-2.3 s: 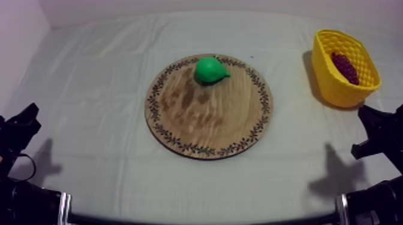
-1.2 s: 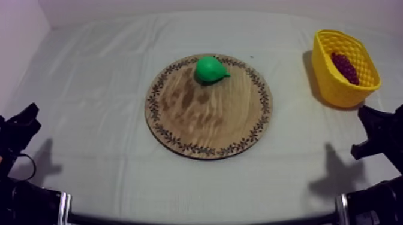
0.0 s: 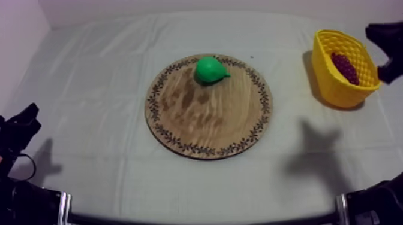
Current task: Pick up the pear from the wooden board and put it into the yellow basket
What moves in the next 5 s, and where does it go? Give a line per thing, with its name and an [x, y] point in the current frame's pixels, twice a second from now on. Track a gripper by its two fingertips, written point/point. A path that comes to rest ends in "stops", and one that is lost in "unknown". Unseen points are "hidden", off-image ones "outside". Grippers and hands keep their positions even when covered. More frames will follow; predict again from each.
robot's right gripper: [372, 35]/[373, 34] outside outside outside [255, 6]/[256, 5] [235, 21]/[236, 19] [227, 36]/[232, 19] [222, 49]/[228, 23] [215, 63]/[220, 39] [212, 73]/[216, 49] [209, 77]/[213, 57]

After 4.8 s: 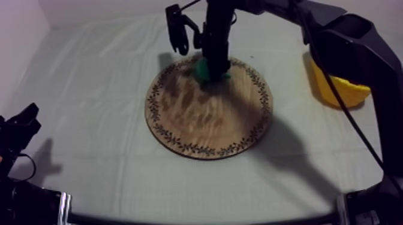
green pear: [210, 70] [210, 63] [222, 33] [267, 10] [326, 1] [335, 27] [344, 52] [345, 68] [342, 77] [340, 80] [340, 80]
robot's right gripper: [211, 76]/[215, 53] [209, 74]/[212, 56] [220, 42]/[224, 24] outside outside [350, 13]/[369, 12] [349, 47]/[369, 46] [339, 49]/[363, 47] [349, 31]/[370, 27] [361, 41]/[381, 34] [363, 82]/[381, 75]

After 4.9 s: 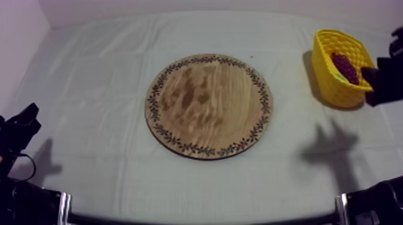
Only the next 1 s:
robot's right gripper: [364, 73]/[383, 65] [361, 109]/[369, 107] [363, 113]/[364, 112]

